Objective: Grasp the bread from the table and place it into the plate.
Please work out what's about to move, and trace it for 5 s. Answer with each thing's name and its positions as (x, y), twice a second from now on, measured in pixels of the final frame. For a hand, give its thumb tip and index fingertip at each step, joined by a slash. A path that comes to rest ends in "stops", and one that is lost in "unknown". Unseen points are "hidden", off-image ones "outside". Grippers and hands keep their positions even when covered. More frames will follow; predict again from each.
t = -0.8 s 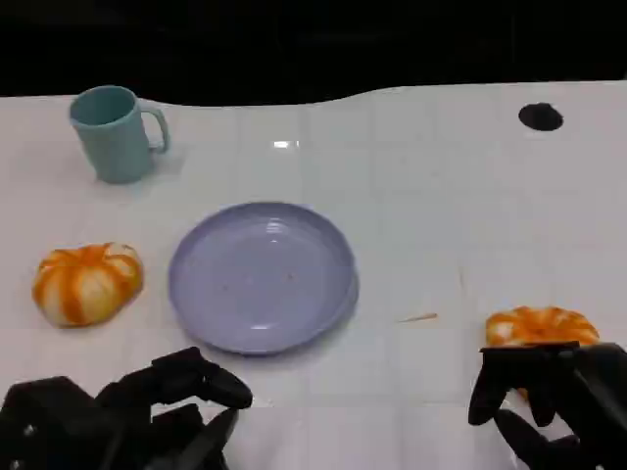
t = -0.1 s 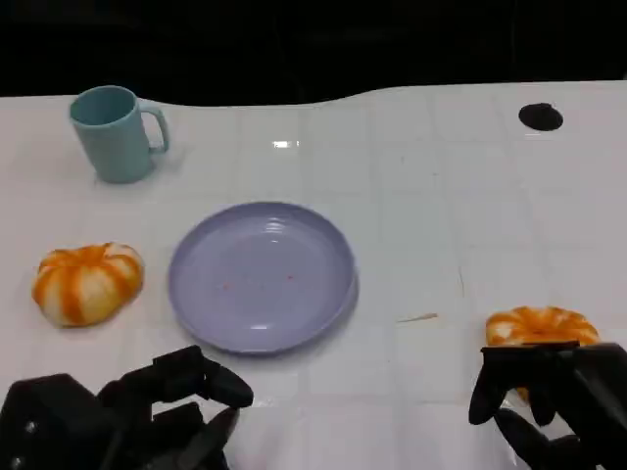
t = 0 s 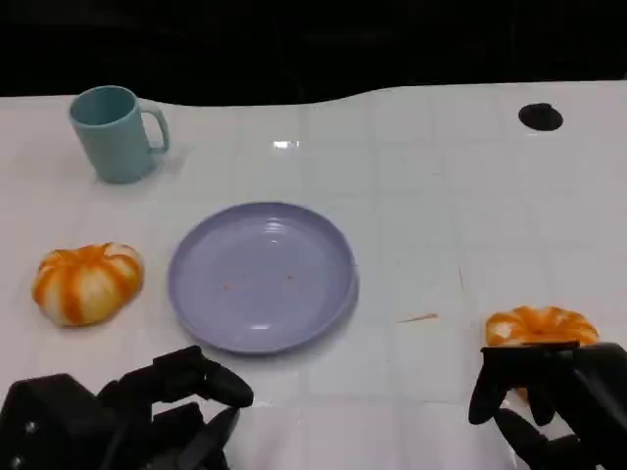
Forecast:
orange striped bread roll: (543, 355) (543, 355) (543, 355) (543, 355) (543, 355) (542, 354) (537, 340) (539, 310) (522, 289) (496, 268) (444, 254)
hand on the right: (497, 411)/(475, 421) (499, 412)/(471, 406) (518, 413)/(475, 357) (537, 413)/(479, 308) (537, 410)/(486, 312) (532, 402)/(489, 314) (508, 373)/(483, 306) (501, 342)/(482, 294) (483, 328)/(468, 288) (459, 310)/(449, 274) (412, 299)/(398, 262)

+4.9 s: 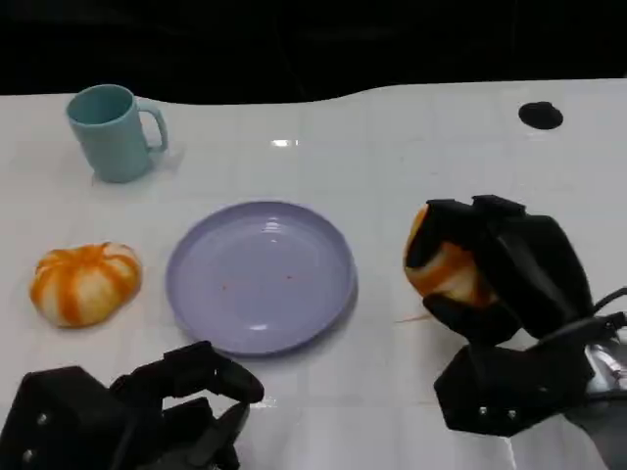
orange striped bread roll: (458, 256) (388, 250) (326, 245) (298, 257) (284, 286) stops
hand on the left: (247, 404)/(261, 397) (245, 414)/(258, 405) (244, 421)/(258, 412) (248, 423)/(263, 414) (250, 425)/(265, 416) (251, 423)/(266, 415) (253, 422)/(268, 413) (254, 421)/(269, 412) (253, 420)/(269, 411) (252, 419)/(268, 410) (246, 417)/(262, 408)
hand on the right: (425, 301)/(411, 263) (358, 292)/(346, 257) (297, 283)/(285, 250) (272, 282)/(253, 232) (268, 292)/(240, 220) (305, 311)/(275, 244) (343, 331)/(311, 268) (384, 352)/(352, 300) (445, 382)/(418, 363) (506, 411)/(483, 427) (504, 417)/(482, 431)

